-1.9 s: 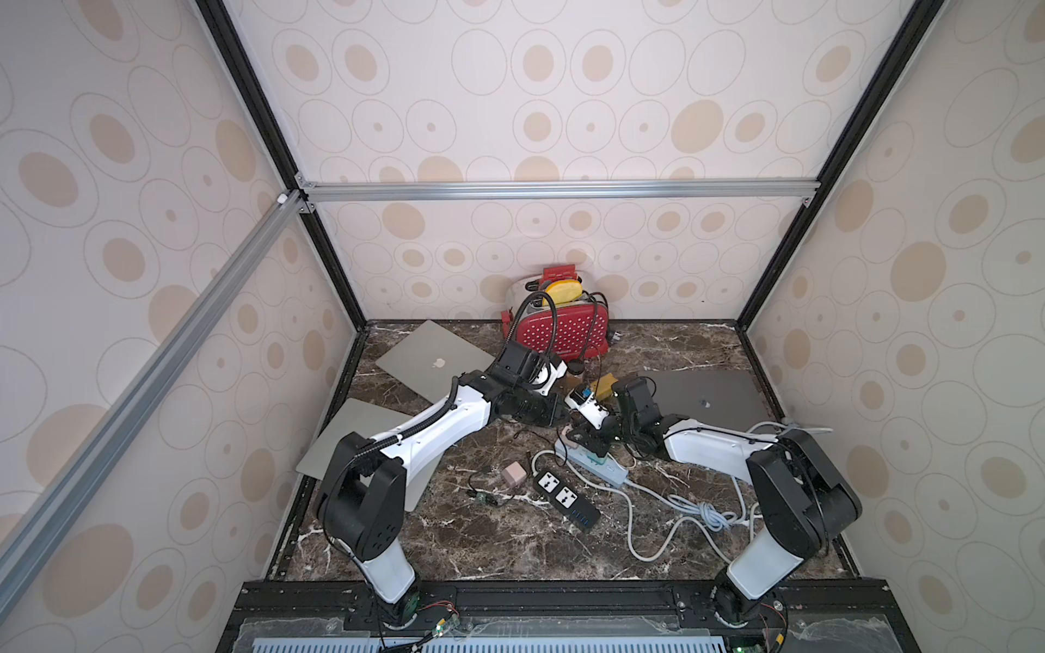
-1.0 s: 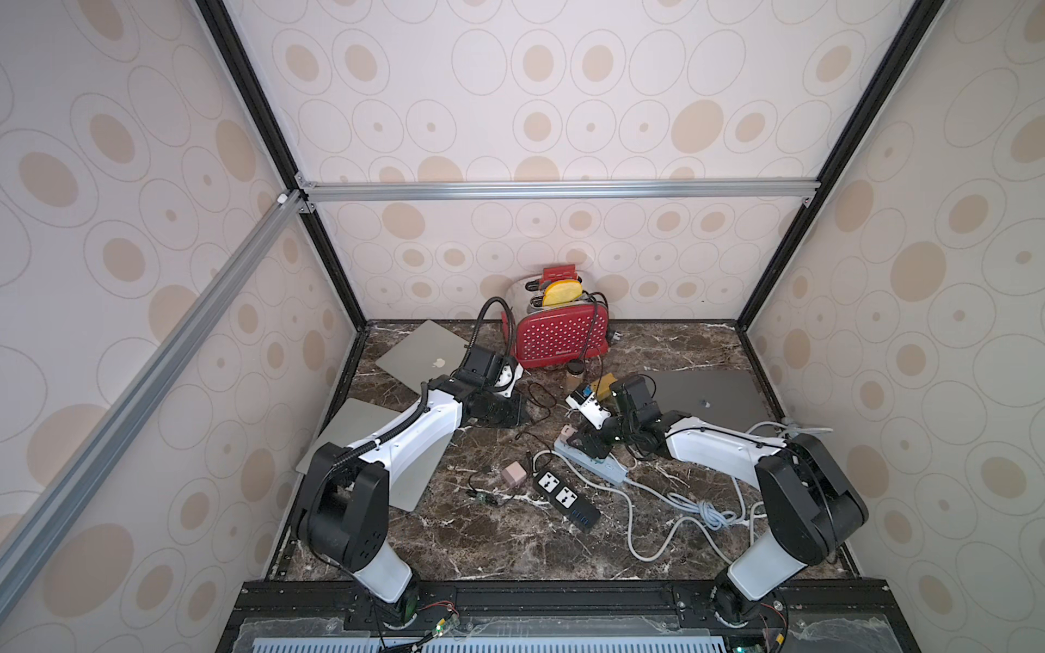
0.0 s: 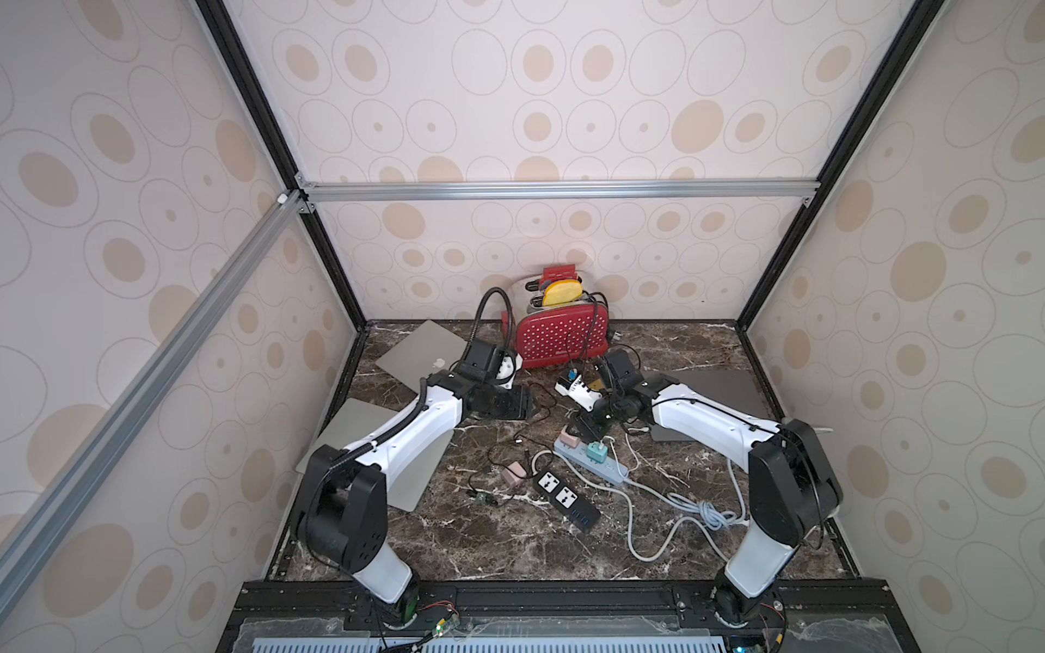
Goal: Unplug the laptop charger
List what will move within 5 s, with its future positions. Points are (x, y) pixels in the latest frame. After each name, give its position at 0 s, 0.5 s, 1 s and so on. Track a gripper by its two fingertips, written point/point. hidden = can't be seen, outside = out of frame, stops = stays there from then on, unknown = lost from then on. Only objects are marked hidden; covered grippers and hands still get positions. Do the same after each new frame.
left gripper: (534, 416)/(536, 402) (545, 427)/(548, 413) (552, 439)/(555, 426) stops

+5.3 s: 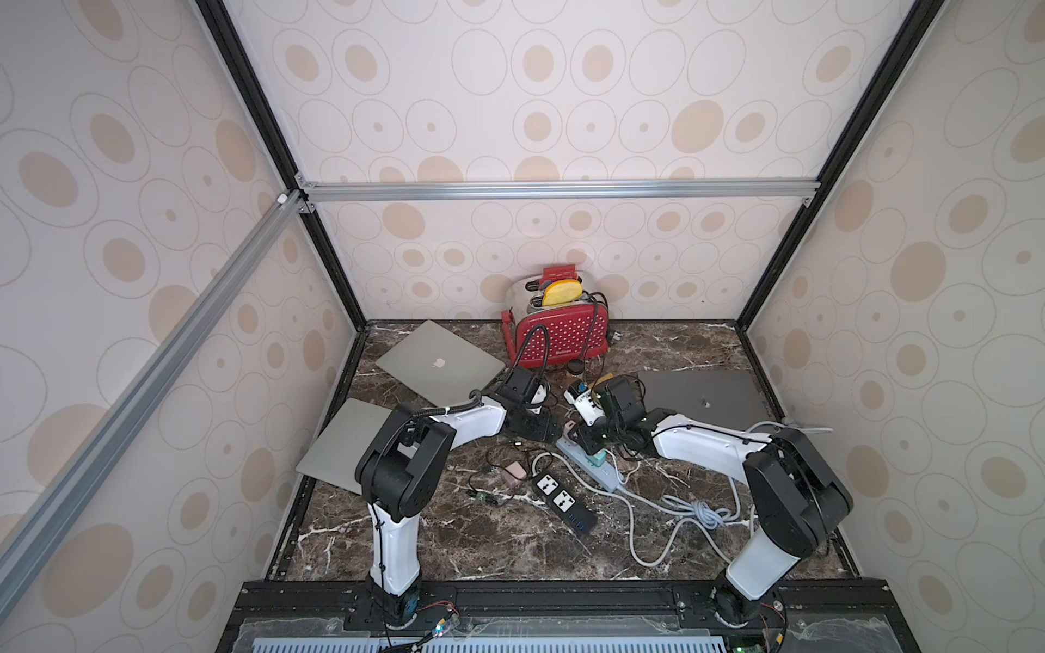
light blue power strip: (589, 462) (589, 462) (589, 462) (589, 461) (592, 460) (590, 462) (589, 462) (590, 457) (584, 442) (578, 434) (577, 438)
pink charger: (573, 431) (573, 431) (573, 431) (573, 429) (576, 426) (575, 429) (575, 429) (578, 424) (573, 408) stops
teal charger: (598, 454) (598, 454) (598, 454) (599, 454) (602, 453) (600, 455) (599, 455) (599, 452) (591, 438) (583, 432) (583, 436)
right gripper: (570, 436)/(580, 428) (569, 436)/(578, 428) (568, 436)/(578, 428) (569, 434)/(579, 426) (572, 431)/(582, 423) (572, 434)/(582, 425) (572, 434)/(581, 426) (573, 429)/(583, 420) (571, 414)/(580, 405) stops

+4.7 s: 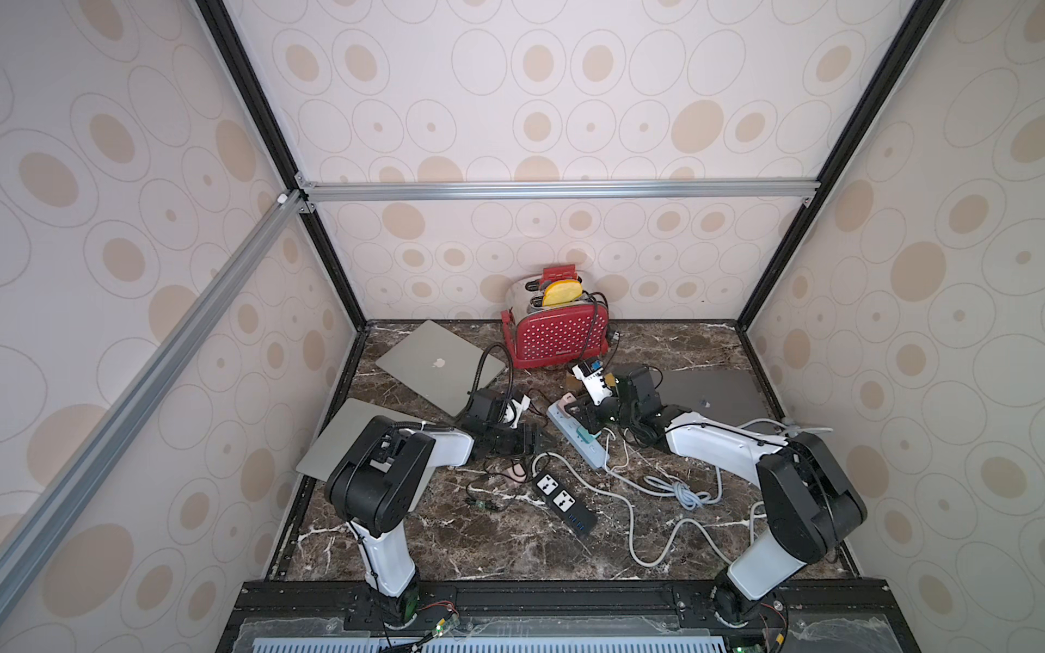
pink charger: (567, 403) (565, 406) (564, 411) (563, 411) (558, 413) (563, 396) (573, 411) (579, 418) stops
left gripper: (542, 449)/(544, 433) (544, 444)/(544, 429) (552, 433)/(549, 421) (554, 431)/(550, 420) (554, 432)/(549, 421) (552, 434)/(547, 422) (540, 443)/(539, 429) (527, 451)/(530, 436) (543, 450)/(547, 436) (558, 445)/(563, 432) (561, 440)/(566, 428)
right gripper: (565, 410)/(573, 400) (563, 413)/(572, 403) (562, 417)/(570, 407) (562, 418)/(570, 408) (556, 419)/(565, 409) (560, 403)/(570, 393) (568, 417)/(579, 408) (576, 409)/(588, 401) (585, 416)/(595, 407) (586, 428)/(595, 418) (583, 435)/(592, 425)

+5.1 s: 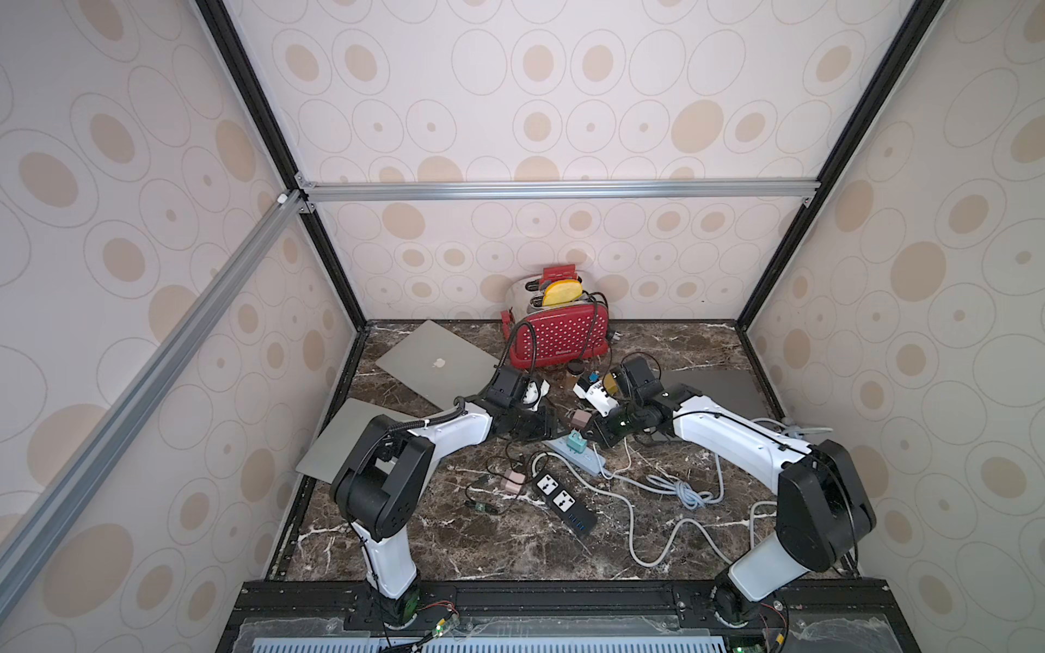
left gripper: (562, 439)/(567, 428) (565, 441)/(570, 429) (568, 441)/(573, 430) (567, 441)/(572, 430) (574, 431)/(579, 419) (593, 408)/(598, 393) (625, 423)/(632, 411) (632, 436)/(640, 426) (631, 435)/(636, 429) (625, 443)/(630, 436) (617, 446)/(624, 436)
right gripper: (583, 436)/(591, 426) (580, 438)/(588, 428) (582, 430)/(591, 421) (589, 422)/(599, 412) (609, 431)/(618, 421) (638, 428)/(643, 415) (661, 431)/(665, 418) (655, 434)/(658, 421) (651, 430)/(654, 419) (648, 428)/(651, 418) (639, 430)/(643, 420)

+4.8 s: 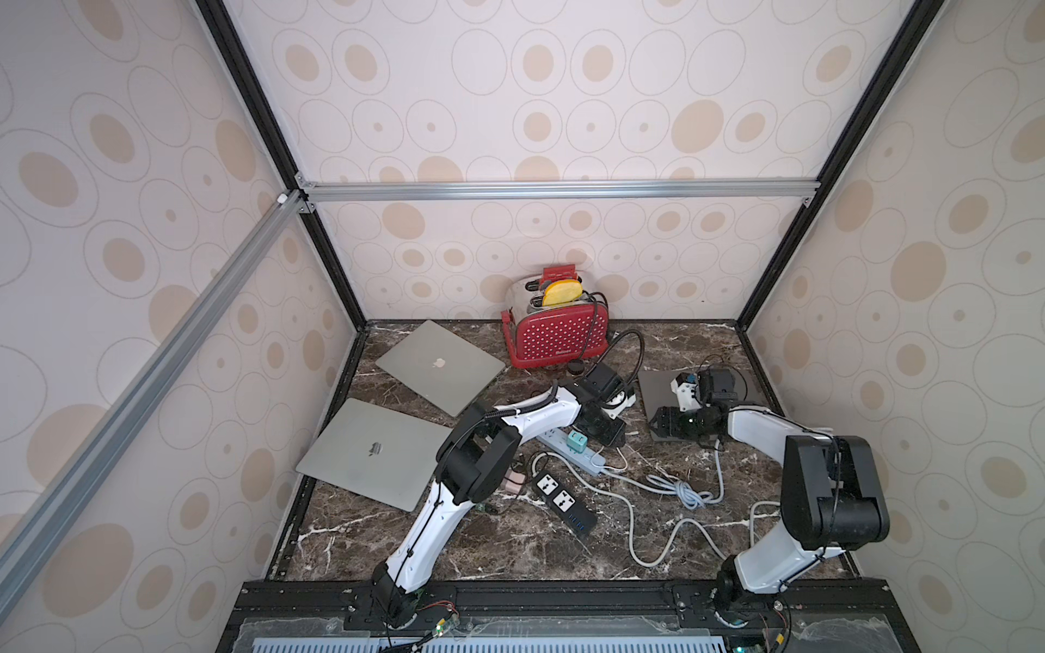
left gripper: (621, 447)/(627, 439) (609, 444)/(619, 431) (551, 441)/(560, 428) (545, 441)/(553, 427) (549, 440)/(556, 427) stops
right gripper: (648, 428)/(651, 418) (622, 436)/(627, 423) (576, 442)/(585, 431) (572, 444)/(582, 434) (578, 445)/(588, 435) stops

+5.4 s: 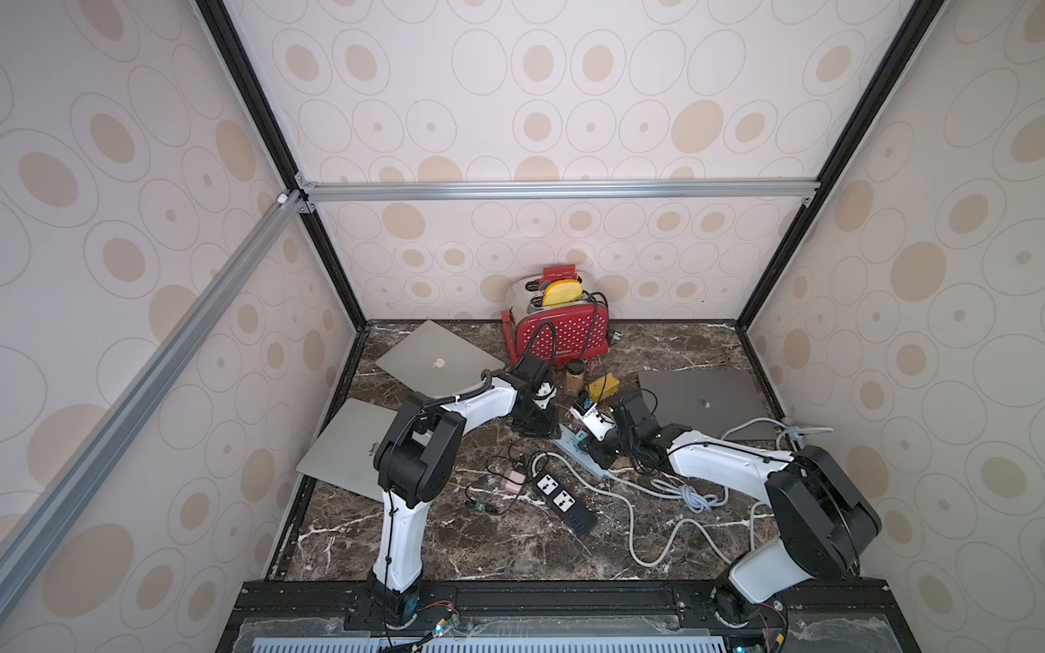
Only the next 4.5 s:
teal charger: (586, 439) (583, 421) (609, 414) (610, 420) (615, 424) stops
left gripper: (555, 439)/(562, 428) (555, 439)/(562, 428) (558, 442)/(566, 429) (566, 453)/(574, 438) (567, 451)/(576, 435) (535, 427)/(549, 417) (492, 424)/(511, 420) (457, 424)/(480, 422) (425, 421)/(449, 420) (409, 422)/(435, 421)
right gripper: (581, 444)/(591, 434) (580, 428)/(590, 417) (602, 421)/(613, 410) (602, 425)/(614, 415) (603, 427)/(616, 416) (629, 416)/(642, 407) (660, 417)/(677, 413) (671, 418)/(691, 415) (677, 418)/(700, 416) (682, 420)/(705, 419)

